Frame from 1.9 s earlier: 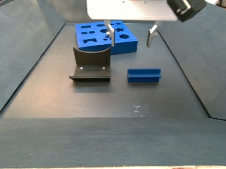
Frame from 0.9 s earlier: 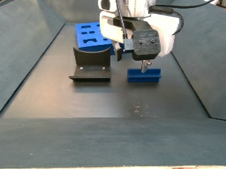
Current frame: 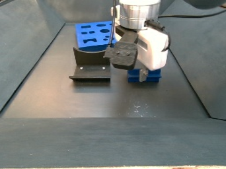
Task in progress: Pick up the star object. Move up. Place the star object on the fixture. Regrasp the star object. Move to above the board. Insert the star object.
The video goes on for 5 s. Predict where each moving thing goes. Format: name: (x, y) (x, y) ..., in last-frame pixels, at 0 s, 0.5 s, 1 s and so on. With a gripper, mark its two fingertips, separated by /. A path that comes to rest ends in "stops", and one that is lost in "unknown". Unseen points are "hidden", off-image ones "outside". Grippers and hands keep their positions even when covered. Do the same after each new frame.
blue star-shaped peg: (144, 75) (144, 75) (144, 75) (144, 75) (144, 76) (144, 75) (144, 74) (144, 73) (148, 61) (151, 44) (153, 29)
gripper: (128, 65)/(141, 79) (134, 70)/(144, 85) (138, 71)/(144, 87) (147, 72)/(152, 88) (142, 75)/(143, 82) (143, 74)/(144, 81) (142, 74)/(144, 81) (142, 72)/(144, 79) (145, 59)/(147, 66) (147, 46)/(150, 52) (151, 27)/(155, 33)

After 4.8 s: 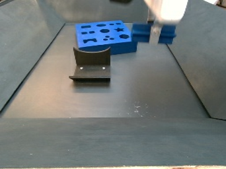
blue star-shaped peg: (154, 34) (152, 22) (134, 27) (120, 29) (104, 27) (92, 19) (90, 19) (90, 26) (91, 47) hidden hidden
gripper: (149, 36)/(152, 42) (146, 26)/(150, 31) (128, 29)/(134, 34) (114, 32)/(122, 35) (99, 29)/(110, 32) (83, 21)/(98, 23) (82, 22)/(97, 21) (85, 30)/(99, 30) (85, 50)/(98, 49) (85, 62)/(96, 61) (77, 60)/(103, 60)

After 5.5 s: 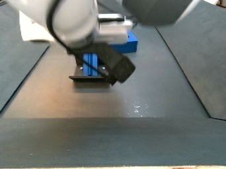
gripper: (73, 44)/(102, 43) (71, 29)/(101, 27) (73, 7)/(103, 5) (74, 6)/(103, 4) (74, 8)/(103, 4) (74, 7)/(104, 5) (74, 5)/(105, 4) (73, 4)/(105, 2) (77, 18)/(107, 15) (79, 38)/(107, 35) (80, 52)/(106, 50)

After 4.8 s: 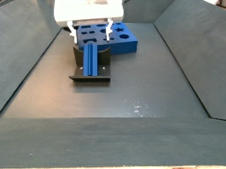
blue star-shaped peg: (90, 60) (91, 60) (92, 59) (88, 48) (81, 30) (75, 11) hidden hidden hidden hidden hidden
gripper: (80, 46)/(107, 44) (80, 54)/(106, 52) (87, 53)/(99, 52) (82, 39)/(95, 39) (75, 20)/(90, 20) outside outside outside outside outside outside

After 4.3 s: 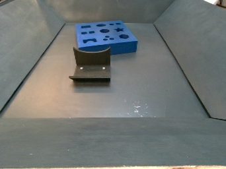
blue star-shaped peg: hidden hidden hidden hidden (118, 1) (117, 3) (117, 10) (117, 18) (119, 18) stops
gripper: outside outside outside outside outside outside (110, 6)/(119, 7) (112, 11)/(120, 12) (114, 11)/(123, 12) (115, 11)/(123, 13) (117, 11)/(125, 13)

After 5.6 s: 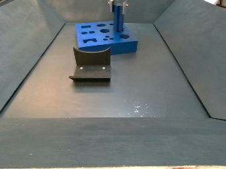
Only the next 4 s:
blue star-shaped peg: (118, 18) (119, 18) (120, 18) (120, 18) (120, 18) (120, 18) (124, 18) (125, 21) (125, 23)
blue board with shaped holes: (106, 37) (106, 37) (106, 37) (106, 37) (106, 37) (107, 37) (110, 36) (112, 34) (113, 32)
gripper: (113, 11)/(121, 13) (114, 11)/(123, 13) (116, 11)/(124, 13) (117, 11)/(125, 13) (115, 11)/(123, 13) (115, 11)/(123, 13) (120, 12)/(129, 13) (122, 15)/(129, 16) (122, 17)/(130, 18)

